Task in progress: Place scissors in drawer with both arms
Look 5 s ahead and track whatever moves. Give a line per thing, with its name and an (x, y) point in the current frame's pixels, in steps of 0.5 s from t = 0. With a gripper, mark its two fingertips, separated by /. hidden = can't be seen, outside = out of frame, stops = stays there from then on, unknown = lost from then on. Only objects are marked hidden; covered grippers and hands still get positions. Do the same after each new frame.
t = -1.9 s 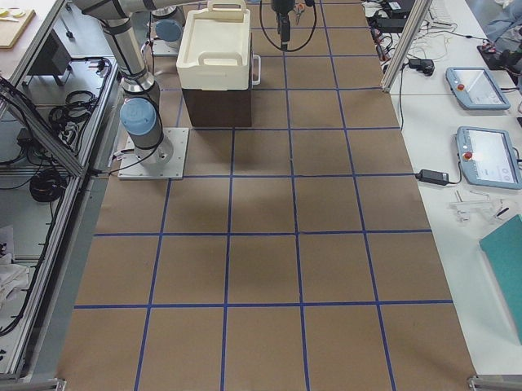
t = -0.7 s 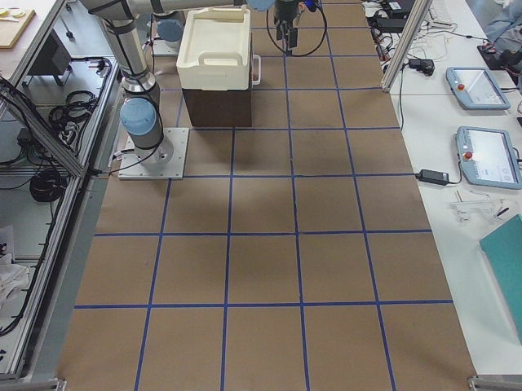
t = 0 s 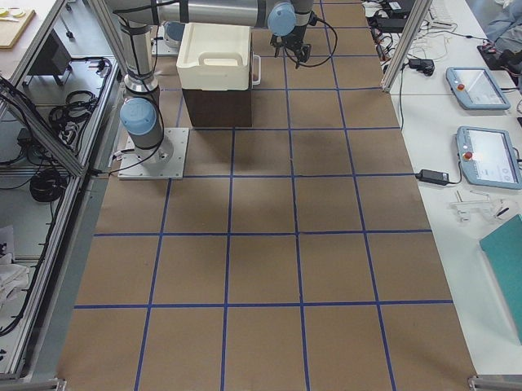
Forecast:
robot's left gripper: outside outside outside outside (305, 4)/(290, 7) (306, 9)/(292, 10) (306, 12)/(292, 13) (307, 13)/(293, 14) (305, 14)/(296, 15) (304, 13)/(298, 13) (305, 11)/(299, 11)
robot's right gripper: (277, 57)/(296, 68) (271, 64)/(291, 72) (263, 64)/(283, 71) (259, 65)/(278, 73) (261, 69)/(280, 75) (260, 72)/(279, 77) (258, 71)/(276, 77) (257, 71)/(276, 77) (258, 72)/(276, 78) stops

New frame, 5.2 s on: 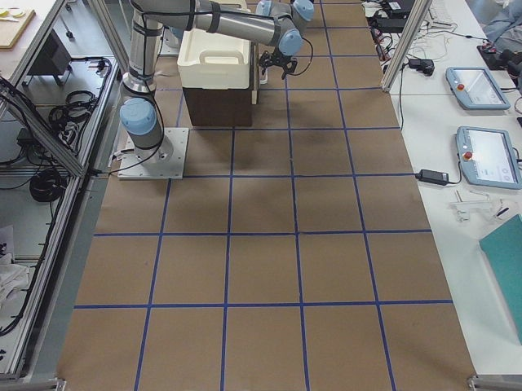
wooden drawer with white handle: (238, 73) (243, 74) (249, 74) (257, 75) (264, 75) (268, 75) (272, 76) stops
robot's left gripper: (305, 10)/(299, 10) (302, 7)/(296, 7) (299, 4)/(292, 4) (298, 7)/(291, 7) (297, 10)/(291, 10) (297, 12)/(291, 12) (298, 15)/(290, 15) stops
robot's right gripper: (263, 74)/(281, 79) (267, 74)/(286, 77) (274, 75)/(293, 77) (283, 76)/(302, 79) (292, 79)/(311, 80) (297, 79)/(316, 80) (299, 79)/(318, 79) (301, 80)/(319, 80) (301, 79)/(320, 79) (302, 70)/(322, 70) (301, 67)/(321, 68)

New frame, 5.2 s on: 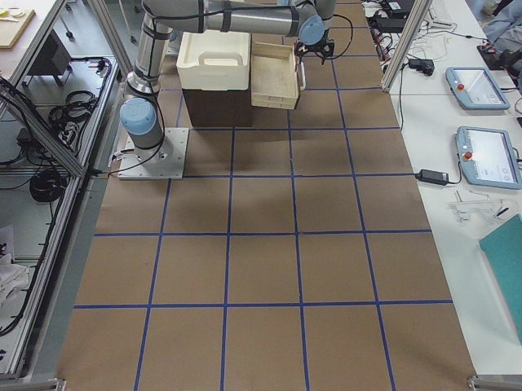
orange-handled scissors: hidden hidden (283, 37) (280, 47) (278, 57) (277, 63) (277, 66) (277, 70) stops
robot's left gripper: (296, 19)/(289, 18) (294, 25)/(286, 24) (287, 37)/(279, 36) (284, 50)/(276, 50) (284, 59)/(276, 59) (282, 63)/(273, 62) (289, 53)/(268, 53) (295, 26)/(277, 33) outside/(285, 5) outside outside
robot's right gripper: (300, 63)/(321, 64) (293, 52)/(315, 58) (285, 51)/(307, 59) (287, 52)/(306, 62) (290, 50)/(304, 63) (293, 49)/(302, 64) (296, 49)/(303, 64) stops

